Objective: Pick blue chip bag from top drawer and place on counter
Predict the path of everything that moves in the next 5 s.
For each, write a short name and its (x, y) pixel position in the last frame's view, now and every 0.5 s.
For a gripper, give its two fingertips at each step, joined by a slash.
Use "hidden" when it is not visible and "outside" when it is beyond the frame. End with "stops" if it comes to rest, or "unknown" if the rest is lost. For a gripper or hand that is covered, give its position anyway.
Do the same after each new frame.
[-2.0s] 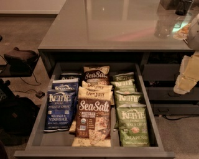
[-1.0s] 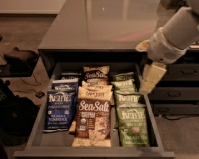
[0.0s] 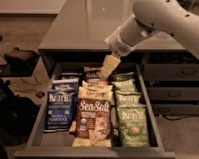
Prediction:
robot gripper: (103, 77)/(105, 41) (94, 79)/(97, 45) (84, 82)/(88, 49) (75, 86)/(78, 55) (70, 93)/(72, 62) (66, 100)/(68, 68) (67, 106)/(69, 75) (64, 108)/(66, 78) (59, 111)/(62, 81) (58, 113)/(60, 84) (58, 117)/(61, 88)

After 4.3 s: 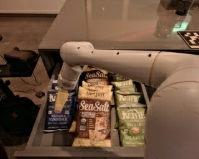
blue Kettle chip bag: (60, 110) (60, 110) (60, 110) (60, 111) (58, 116) (58, 119) (59, 114) (53, 100) (50, 84) (56, 63) (73, 43)
robot gripper: (58, 112)/(60, 83) (58, 116)/(60, 87) (59, 117)/(61, 88) (60, 116)/(61, 90) (61, 112)/(62, 98) (63, 107)/(62, 103) (63, 103)/(63, 100) (59, 91)/(58, 87) (58, 73)/(58, 69) (65, 54)/(65, 49) (83, 33)/(84, 28)

